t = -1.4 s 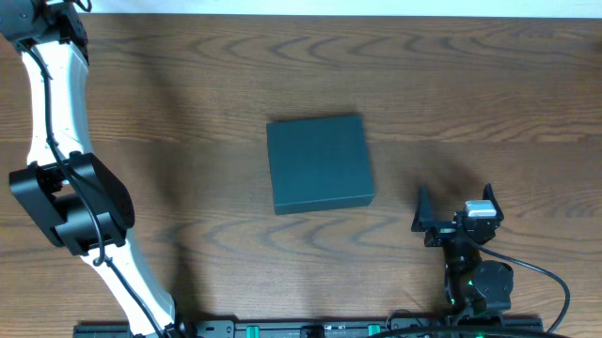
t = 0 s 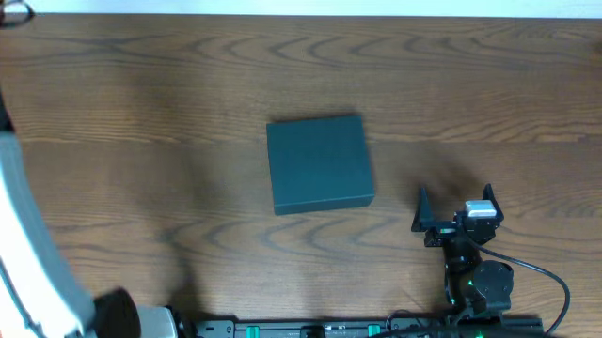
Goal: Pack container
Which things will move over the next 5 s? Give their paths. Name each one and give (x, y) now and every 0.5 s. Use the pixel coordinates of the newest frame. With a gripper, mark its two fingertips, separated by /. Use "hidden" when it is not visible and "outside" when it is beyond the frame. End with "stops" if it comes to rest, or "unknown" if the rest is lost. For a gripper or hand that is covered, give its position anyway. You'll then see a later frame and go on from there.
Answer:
robot's left gripper: outside outside outside/(53, 136) (34, 215)/(98, 189) (88, 200)/(141, 181) (112, 196)/(161, 180) (132, 192)/(176, 179) (137, 193)/(179, 180) (140, 194)/(181, 181) (146, 190)/(194, 184) (153, 187)/(205, 190)

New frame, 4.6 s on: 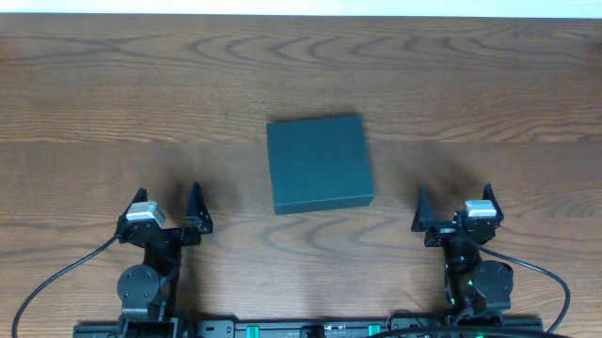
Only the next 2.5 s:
robot's left gripper: (146, 189)/(196, 185) (153, 187)/(205, 190) stops

